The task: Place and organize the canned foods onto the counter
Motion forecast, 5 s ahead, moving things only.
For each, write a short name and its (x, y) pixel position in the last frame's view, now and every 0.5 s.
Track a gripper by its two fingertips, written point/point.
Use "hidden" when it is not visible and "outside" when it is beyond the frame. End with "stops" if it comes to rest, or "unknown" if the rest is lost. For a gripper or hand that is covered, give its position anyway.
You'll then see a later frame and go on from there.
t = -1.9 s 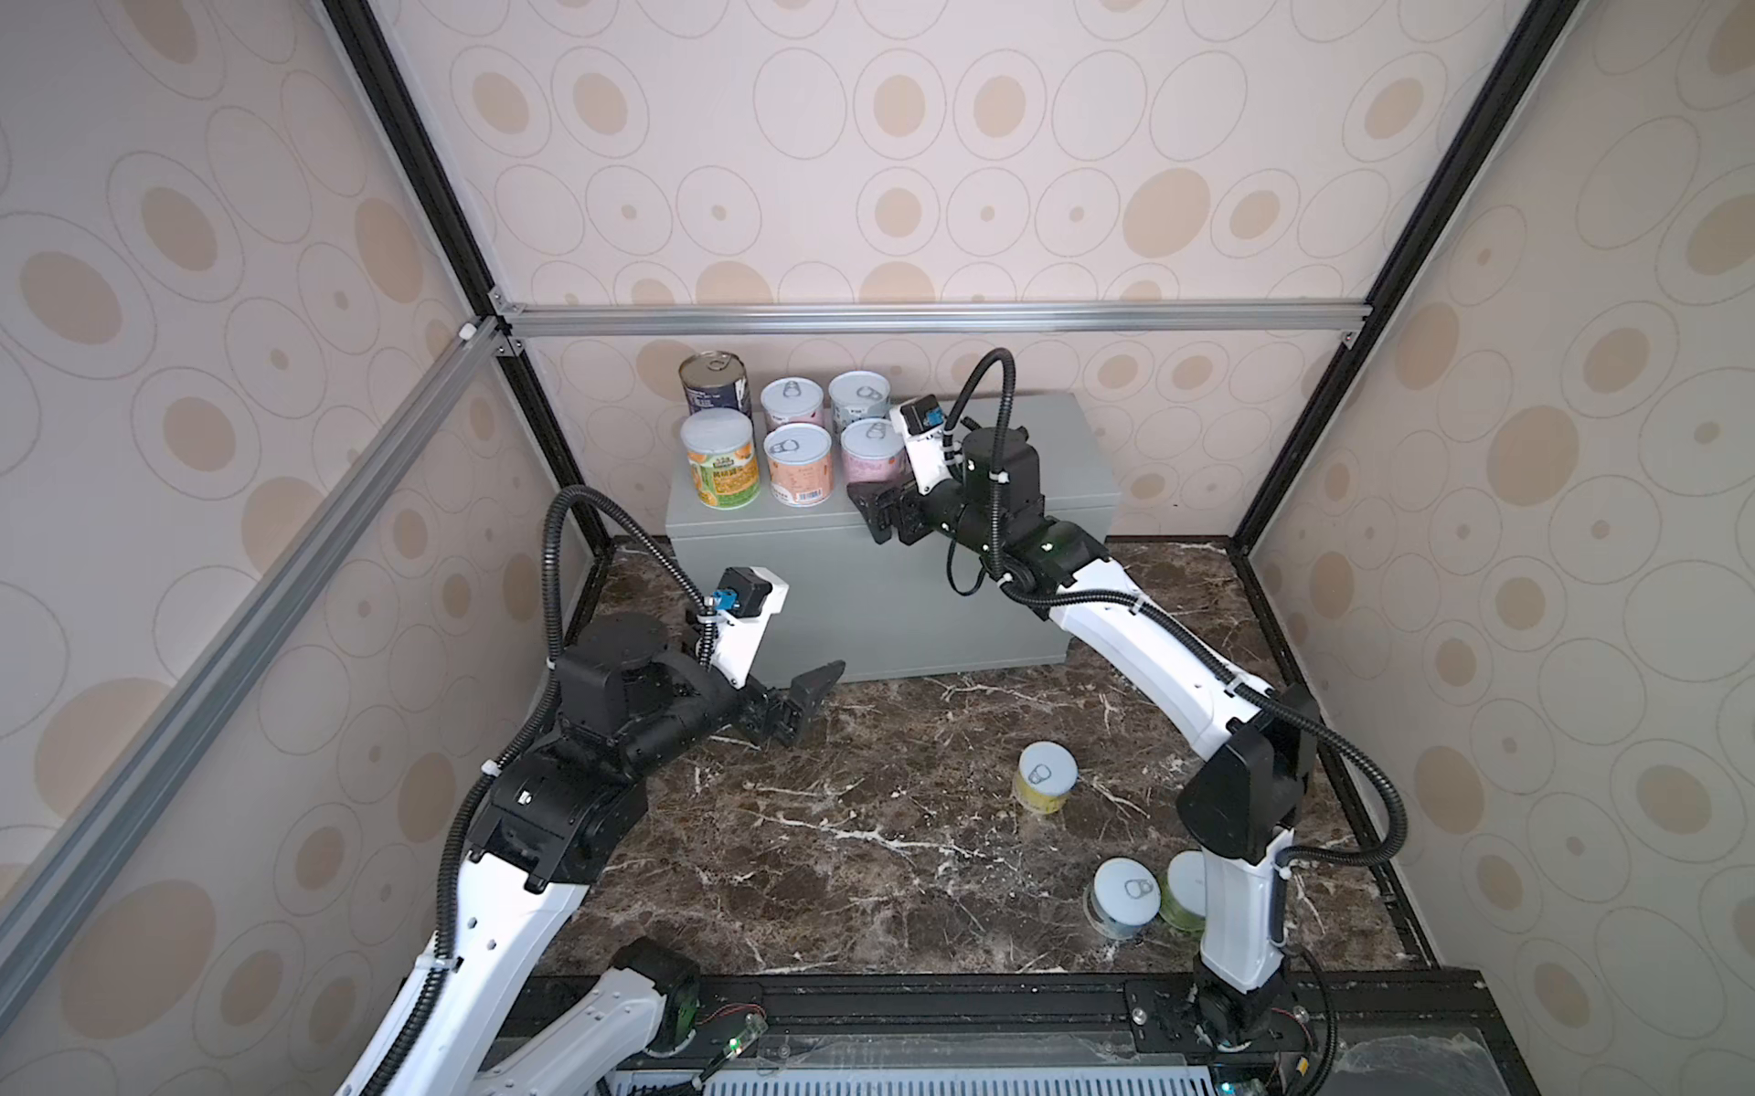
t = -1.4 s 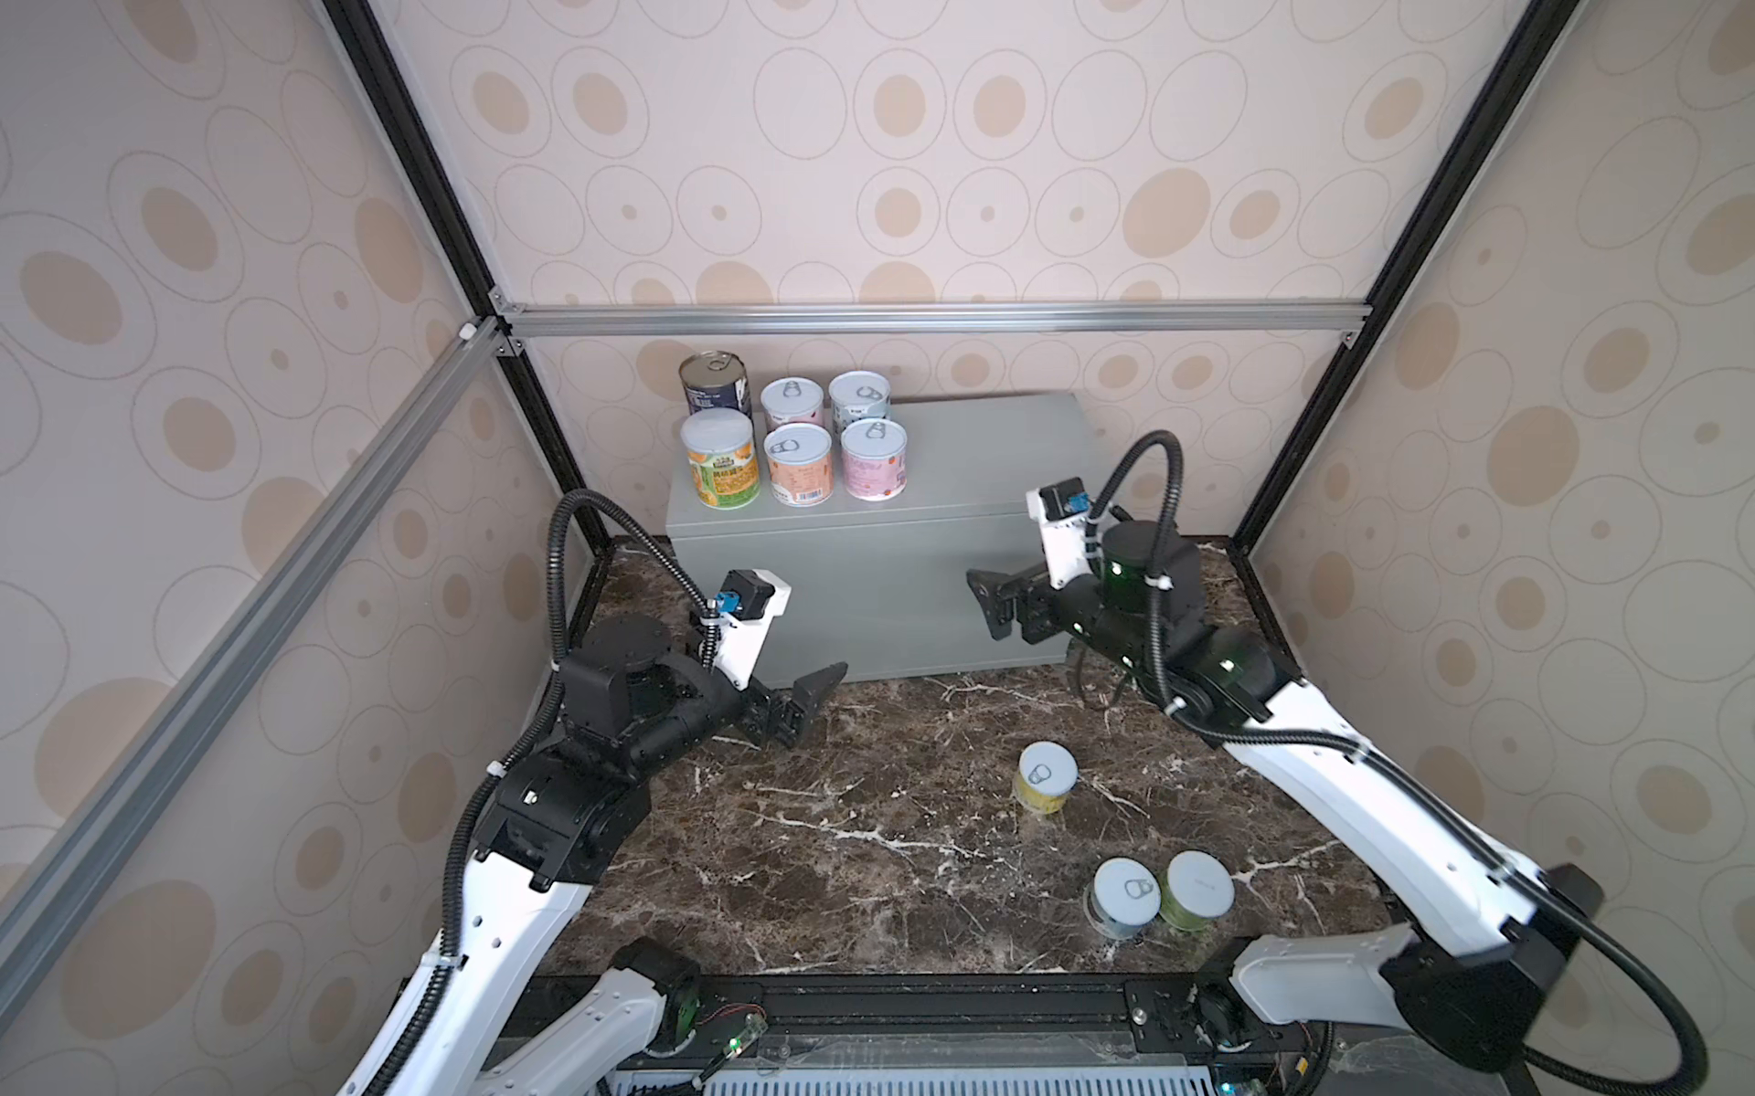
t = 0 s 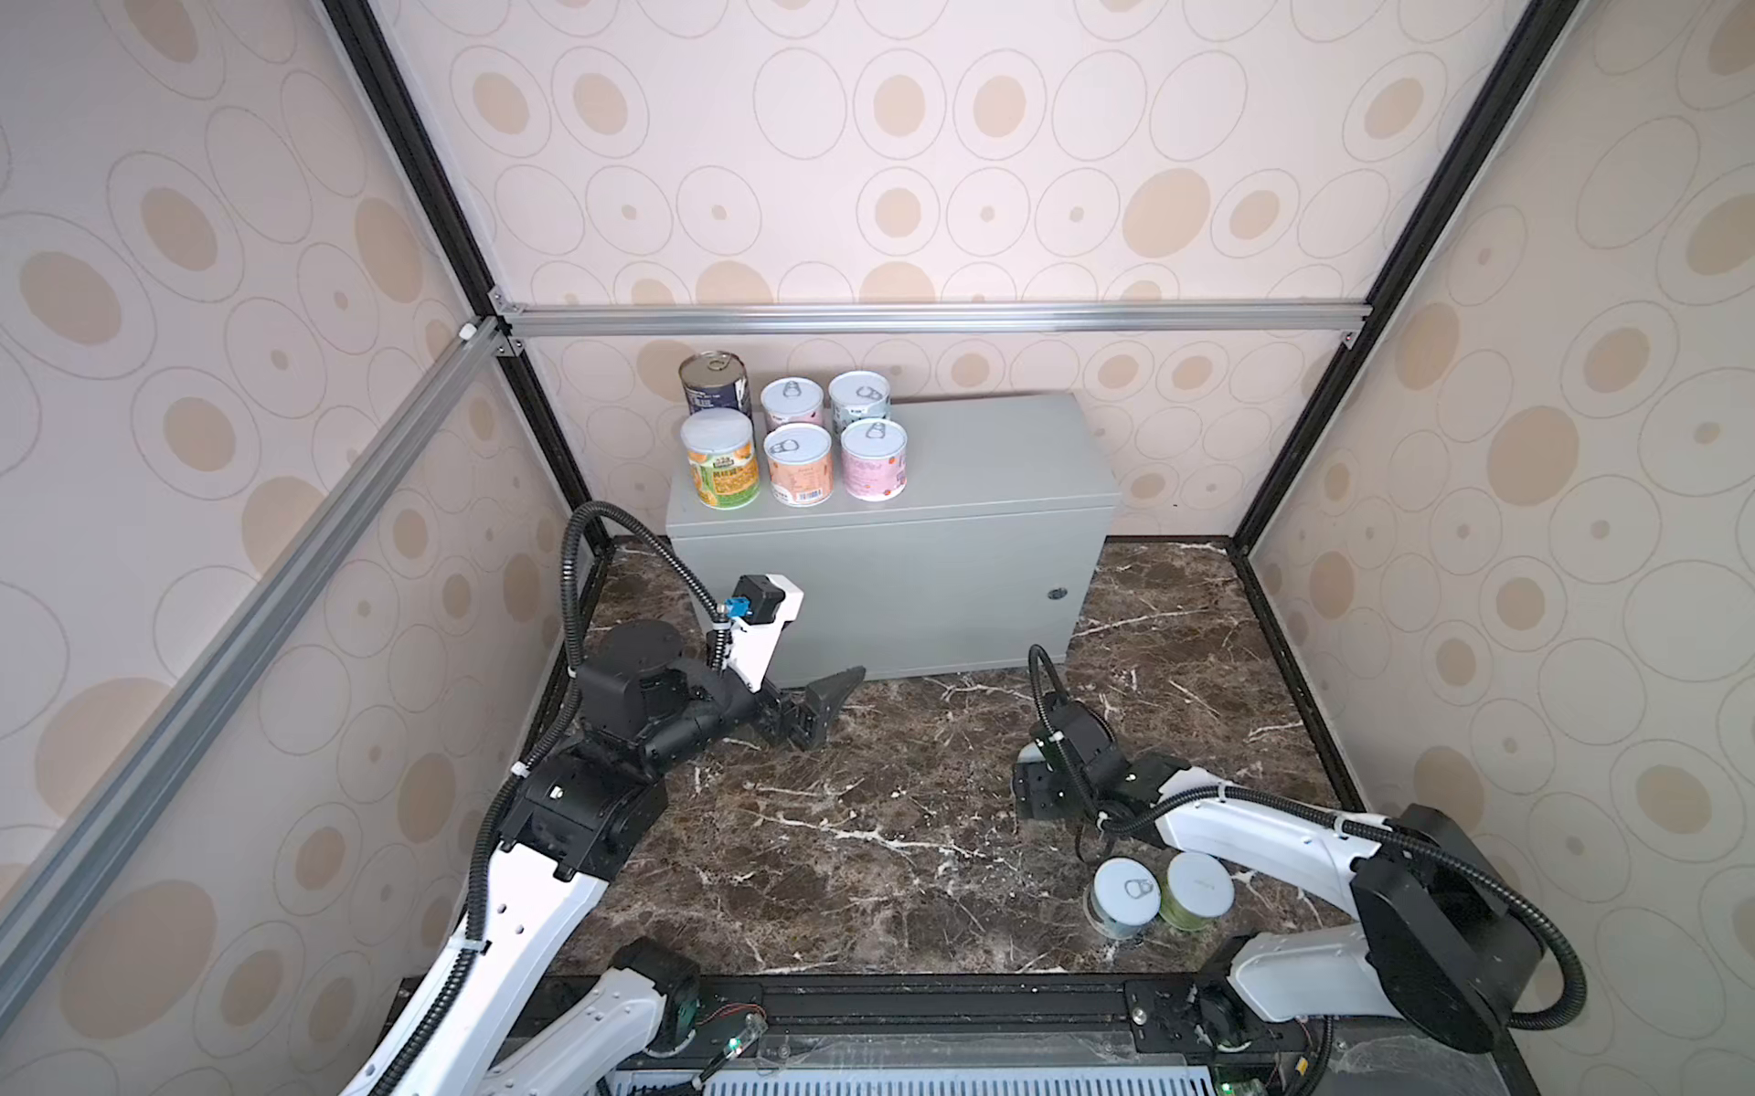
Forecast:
yellow can: (1042, 775) (1020, 699) (995, 578) (970, 458) (968, 460) (969, 460) (964, 455) (948, 439) (936, 426) stops
robot's right gripper: (1016, 787)/(1069, 781) (997, 715)/(1048, 700) (982, 532)/(1040, 507) (943, 464)/(998, 442) (937, 455)/(998, 432) (937, 471)/(998, 448) (951, 473)/(999, 454) (924, 440)/(967, 422) (916, 453)/(966, 432) (919, 446)/(961, 430) (912, 436)/(954, 419)

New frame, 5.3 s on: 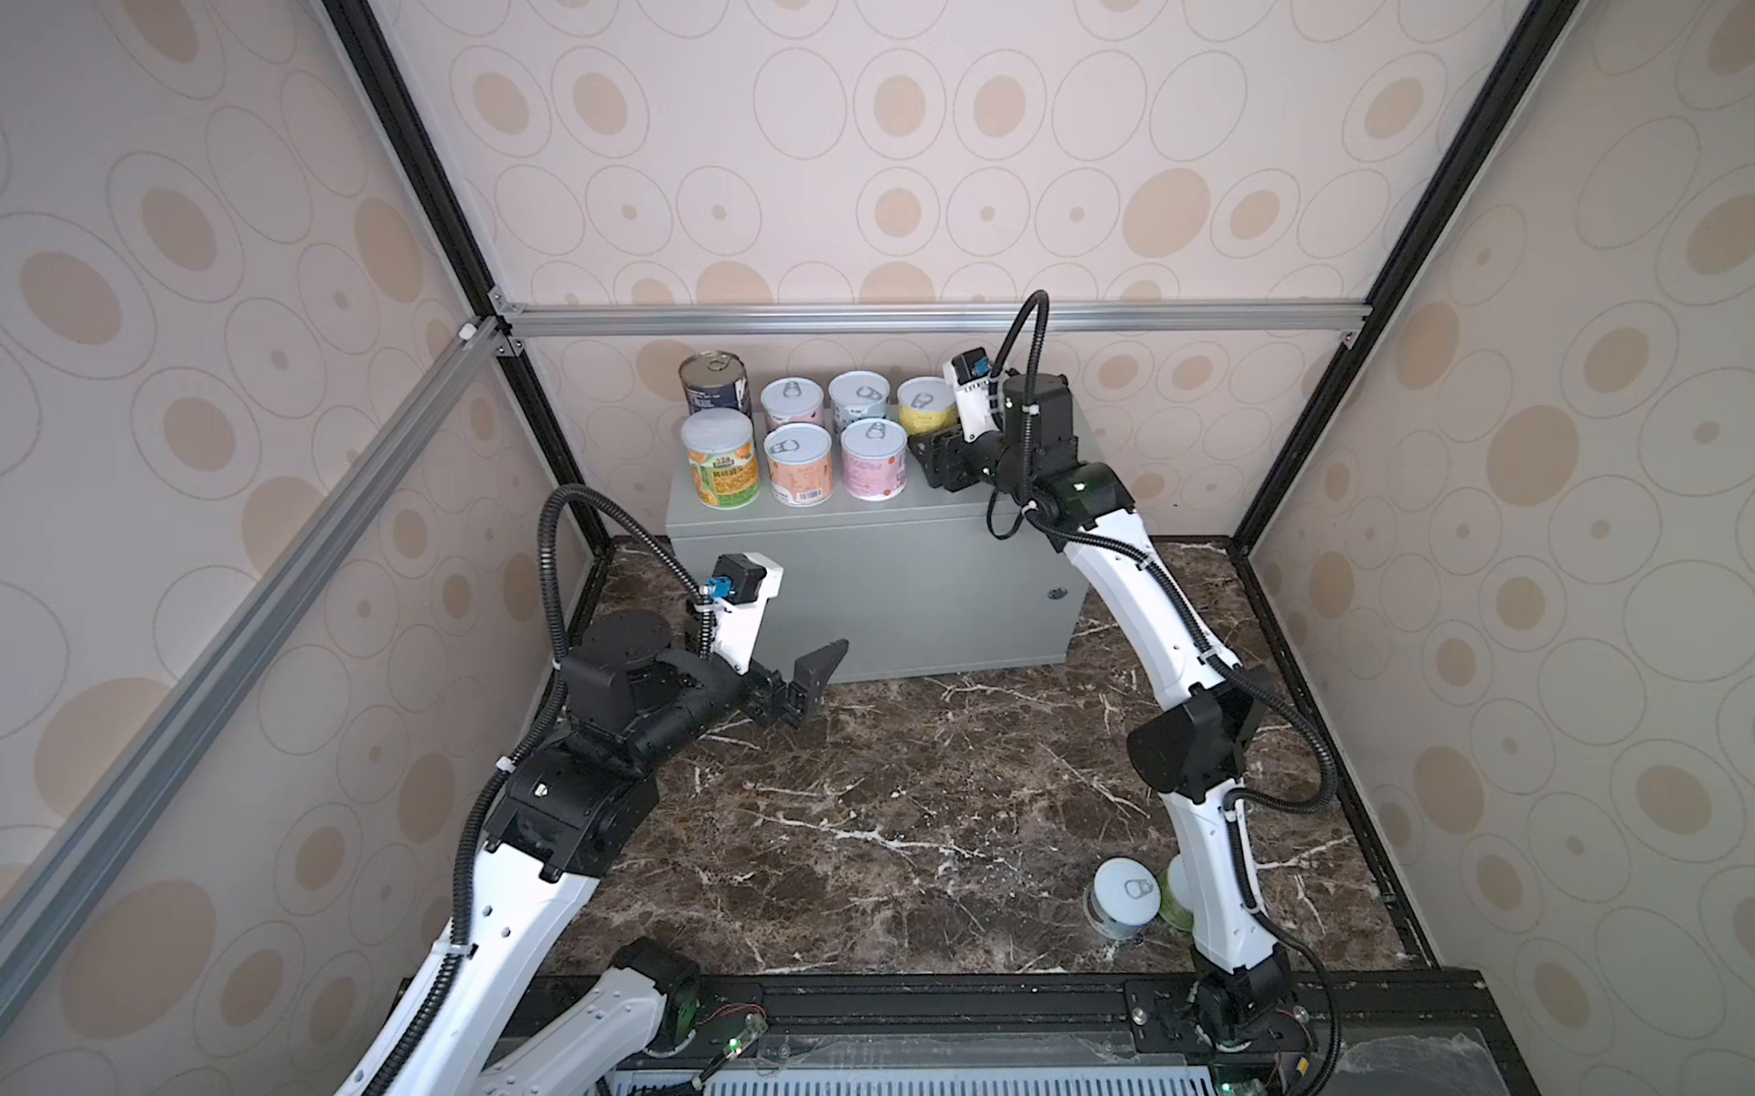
robot's left gripper: (770, 596)/(843, 645) (770, 596)/(843, 645) (770, 596)/(843, 645) (767, 598)/(841, 648) (768, 606)/(841, 657) (764, 606)/(838, 658) (763, 606)/(837, 657) (761, 612)/(835, 663) (779, 628)/(847, 684) (770, 649)/(838, 707) (769, 655)/(837, 712)
robot's right gripper: (911, 435)/(954, 418) (910, 433)/(954, 415) (908, 431)/(957, 411) (936, 479)/(995, 451) (931, 505)/(981, 471) (880, 499)/(926, 461) (864, 509)/(907, 466) (920, 560)/(972, 517) (1042, 752)/(1115, 740) (1084, 865)/(1163, 871) (1082, 904)/(1150, 910)

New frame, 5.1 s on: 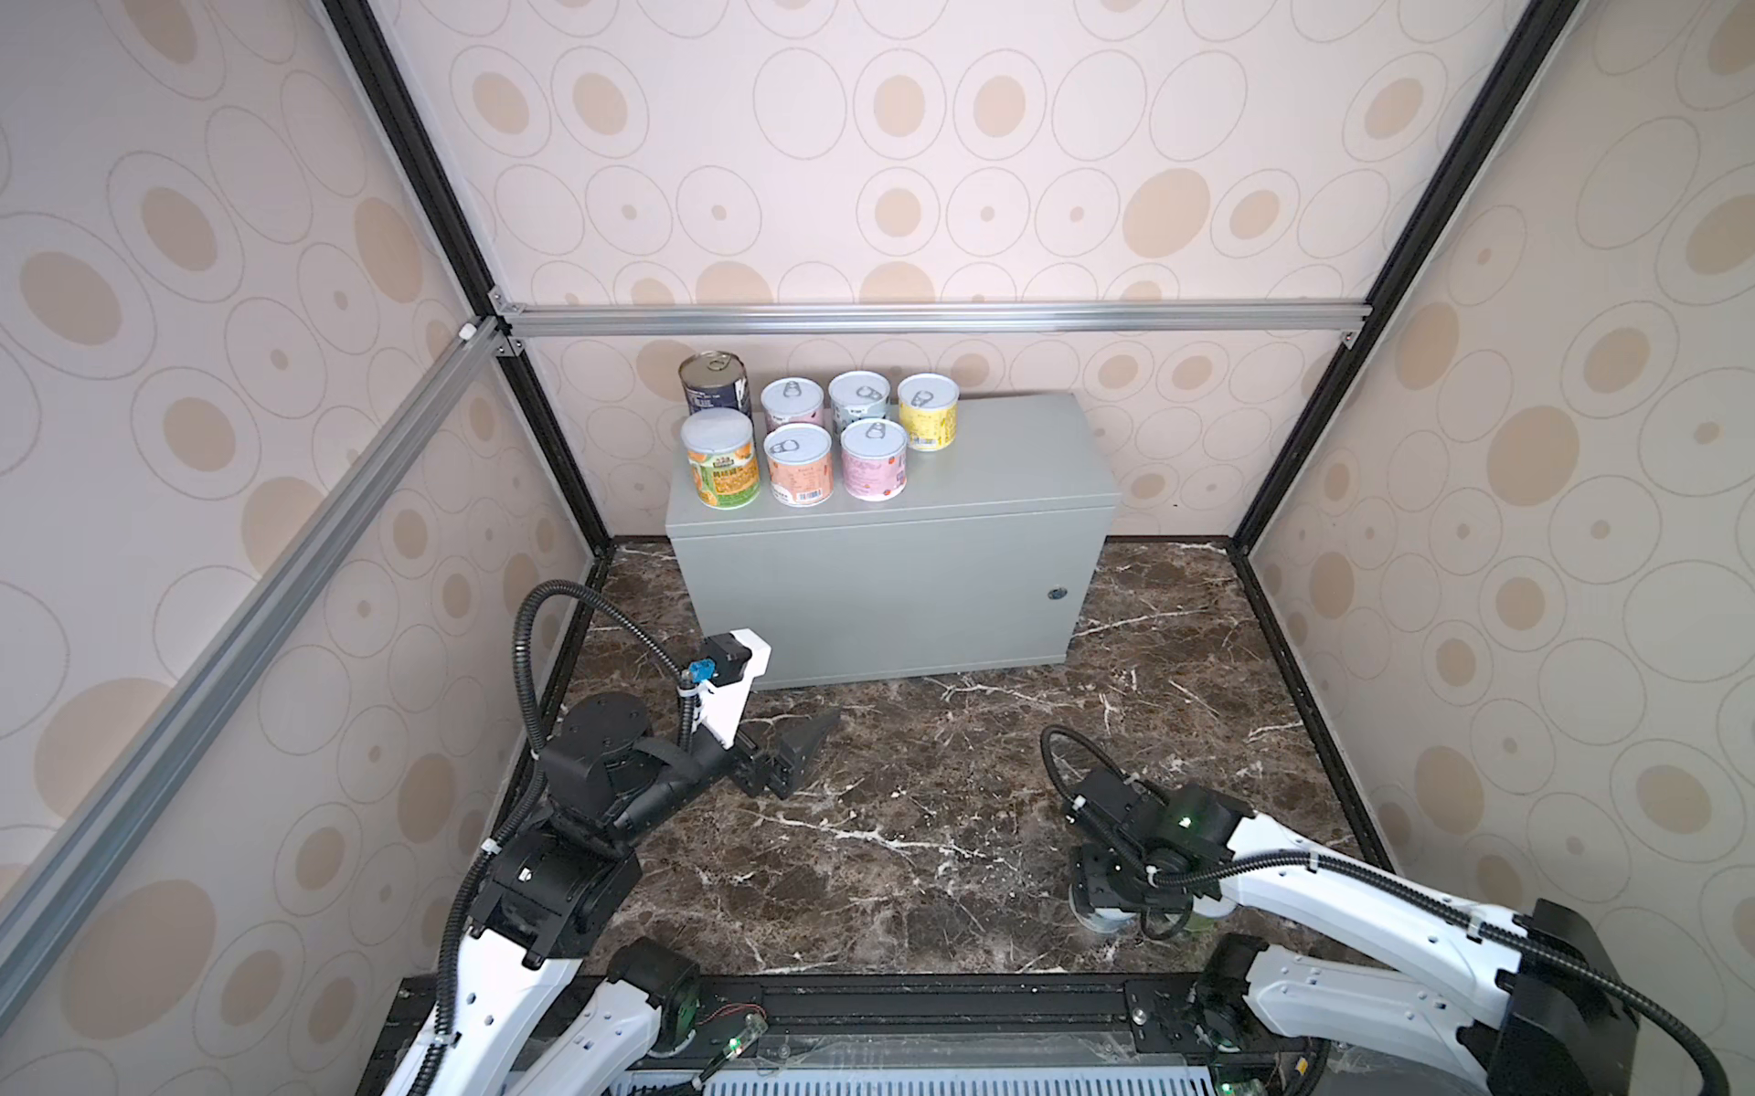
light blue and brown can: (1108, 896) (1012, 808) (1009, 808) (1014, 771) (1025, 557) (998, 497) (973, 468) (957, 452) stops
robot's left gripper: (770, 654)/(837, 712) (789, 653)/(851, 713) (828, 678)/(874, 748) (828, 678)/(874, 747) (788, 637)/(852, 698) (758, 625)/(831, 680) (756, 620)/(830, 676) (759, 602)/(834, 658) stops
robot's right gripper: (1077, 898)/(1136, 902) (978, 814)/(1038, 804) (972, 812)/(1030, 801) (988, 792)/(1040, 775) (997, 552)/(1058, 529) (968, 495)/(1023, 473) (942, 466)/(995, 446) stops

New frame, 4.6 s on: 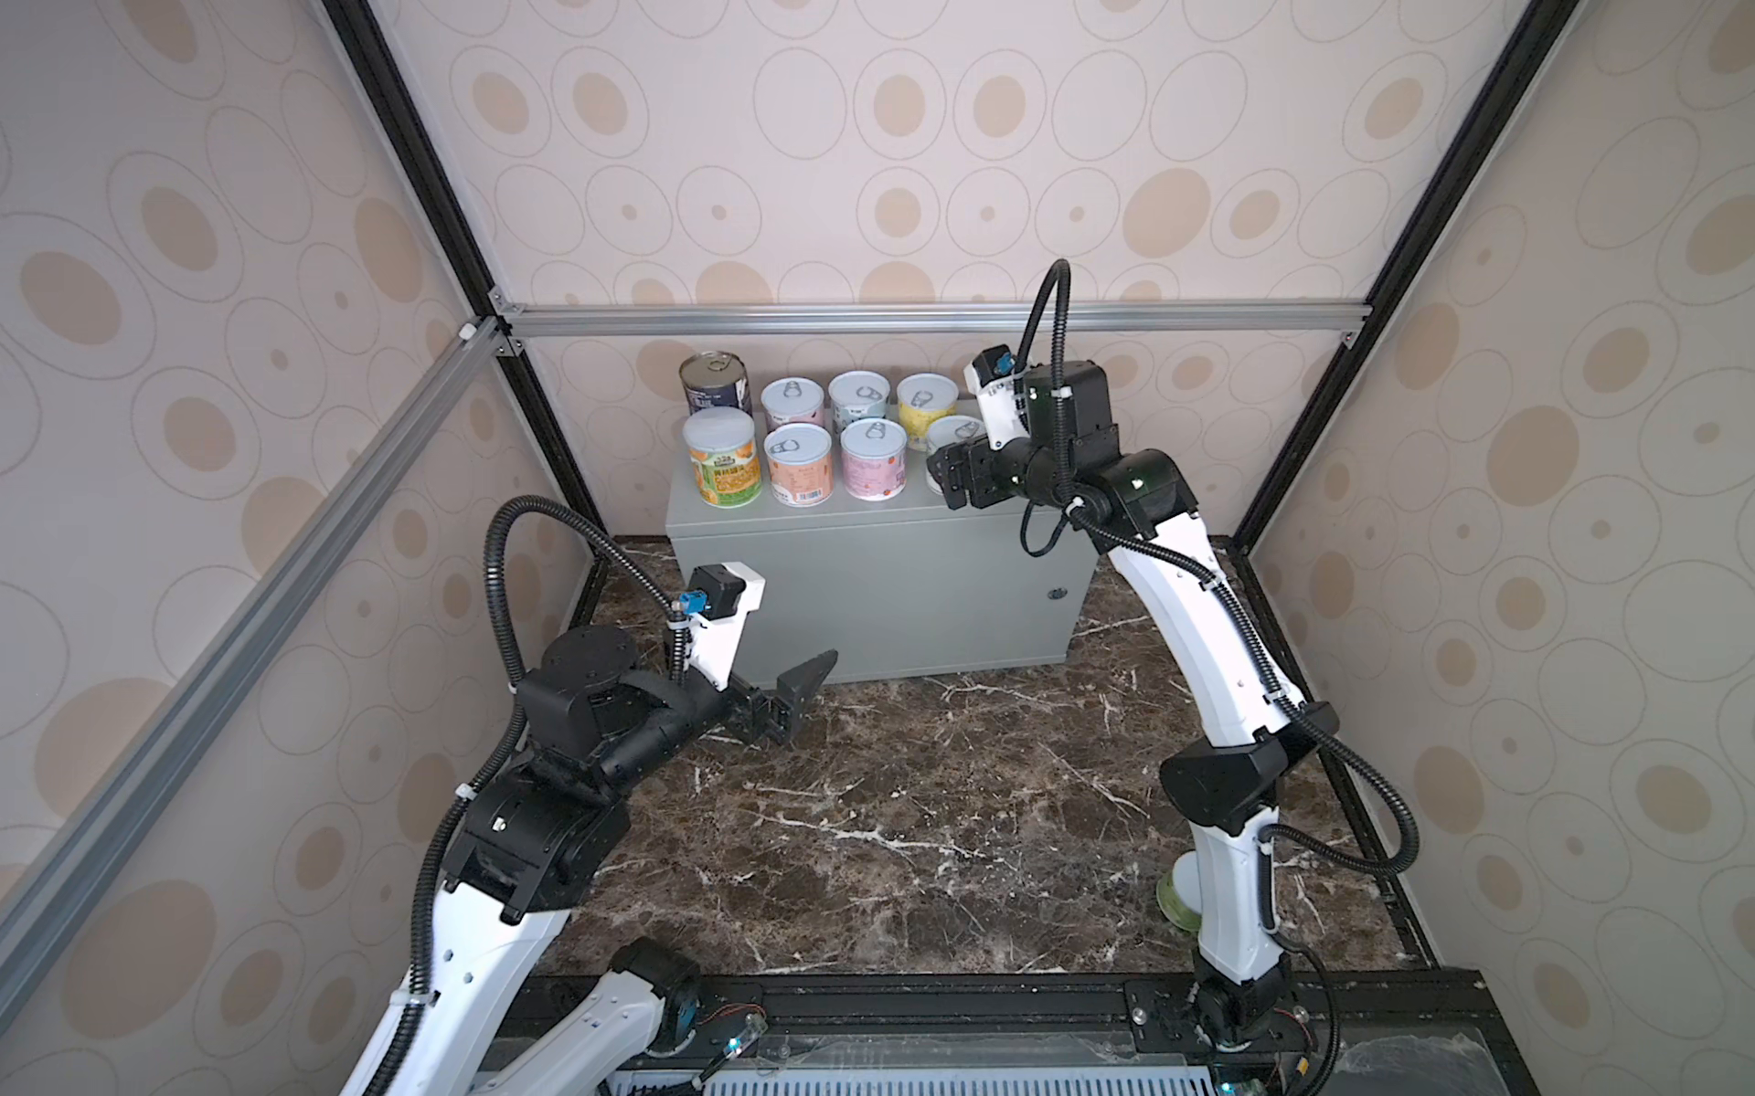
robot's right gripper: (929, 459)/(992, 436) (936, 463)/(996, 442) (931, 461)/(979, 445) (928, 458)/(974, 443) (926, 453)/(972, 439) (907, 459)/(953, 442) (913, 455)/(960, 439) (918, 451)/(966, 436) (921, 461)/(968, 444) stops

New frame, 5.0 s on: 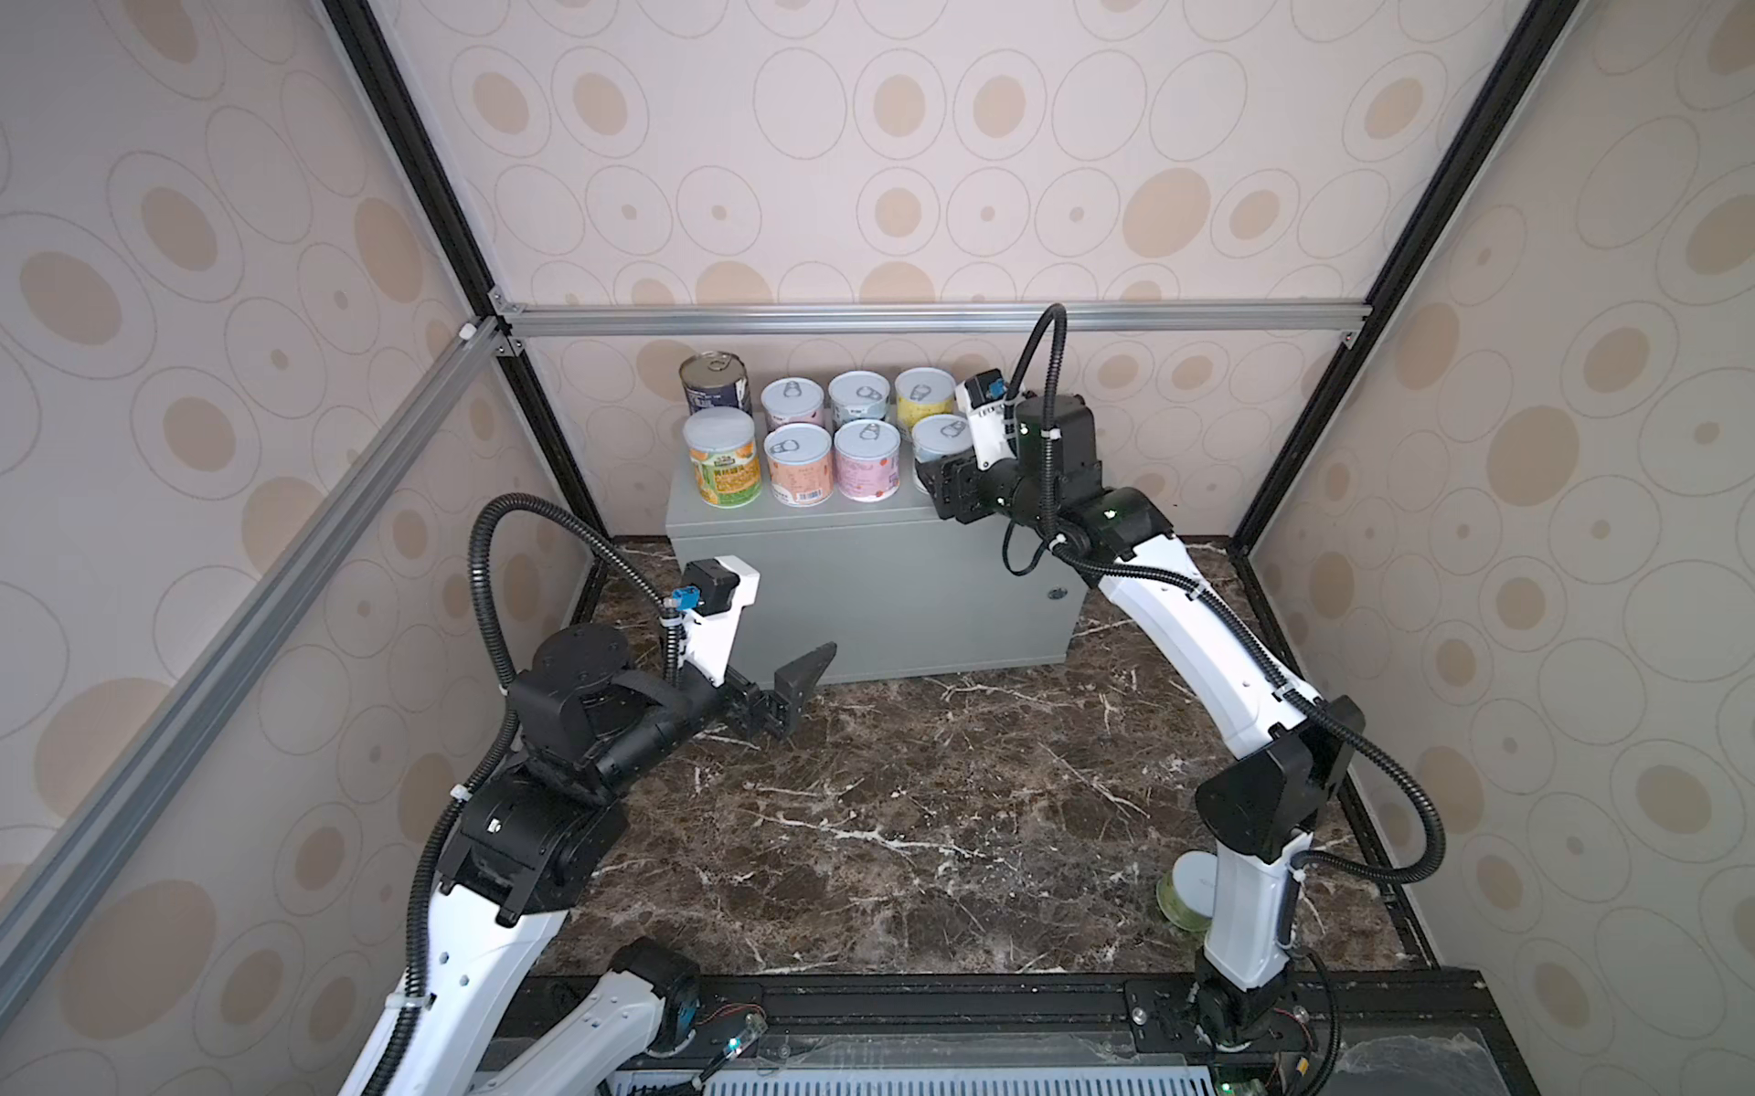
robot's left gripper: (755, 592)/(831, 648) (755, 593)/(831, 649) (751, 601)/(828, 657) (740, 612)/(819, 668) (730, 616)/(810, 674) (726, 620)/(807, 678) (727, 623)/(808, 680) (742, 593)/(822, 643) (779, 482)/(862, 515) (810, 419)/(888, 426) (804, 437)/(879, 450)
robot's right gripper: (918, 469)/(967, 450) (917, 471)/(983, 442) (892, 419)/(968, 373) (836, 471)/(901, 411) (831, 470)/(898, 415) (834, 456)/(905, 409) (842, 455)/(916, 412) (894, 426)/(978, 387) (991, 503)/(1077, 470) (1057, 558)/(1145, 530) (1079, 622)/(1164, 618)

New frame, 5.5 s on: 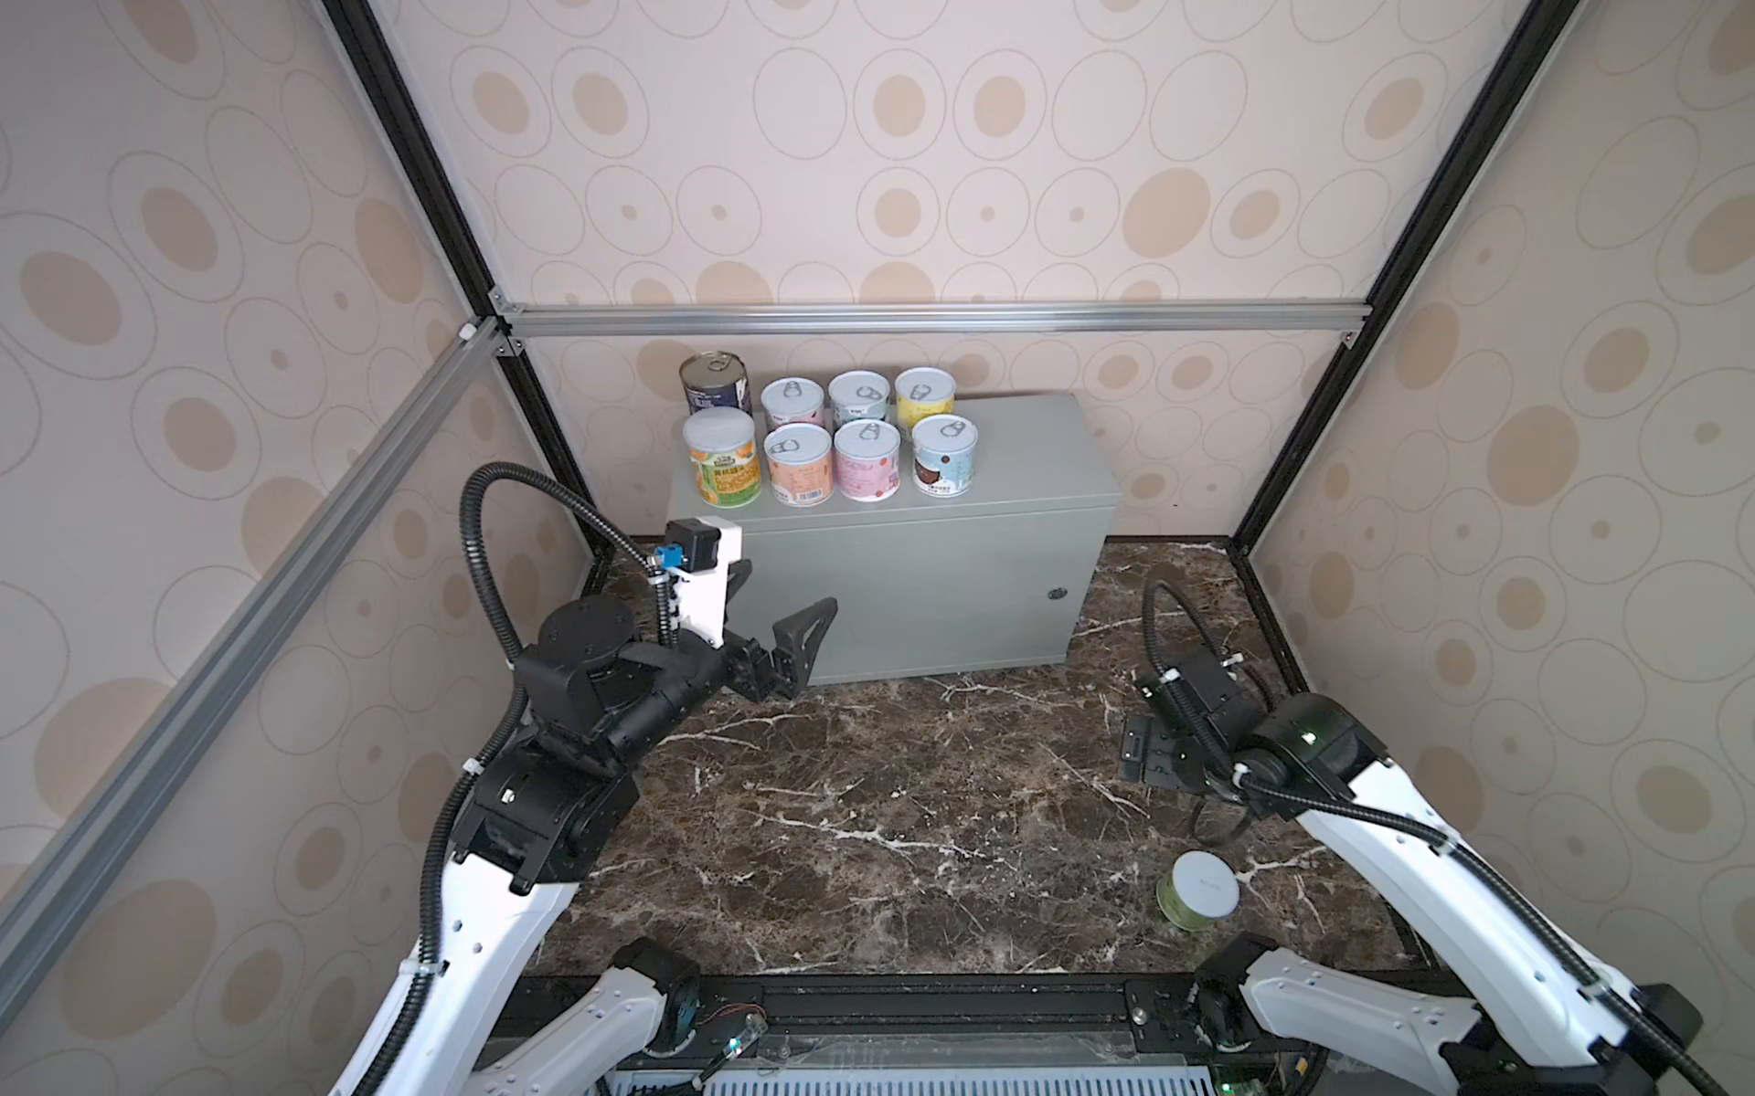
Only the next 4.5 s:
green can: (1196, 890) (1193, 890) (1147, 859) (1075, 804) (1063, 792) (1058, 734) (1043, 584) (1030, 473) (1034, 453) (1031, 443)
robot's left gripper: (751, 565)/(831, 603) (753, 638)/(827, 682) (764, 635)/(835, 680) (774, 629)/(844, 672) (776, 622)/(846, 664) (784, 597)/(854, 644) (782, 580)/(853, 634) (777, 585)/(848, 639) (780, 577)/(852, 629) (788, 561)/(860, 609)
robot's right gripper: (1132, 757)/(1220, 778) (1184, 858)/(1261, 917) (1125, 844)/(1185, 898) (1036, 791)/(1102, 813) (1042, 794)/(1099, 800) (1038, 768)/(1093, 765) (1032, 588)/(1094, 572) (991, 477)/(1051, 459) (1004, 452)/(1066, 439) (1003, 440)/(1058, 432)

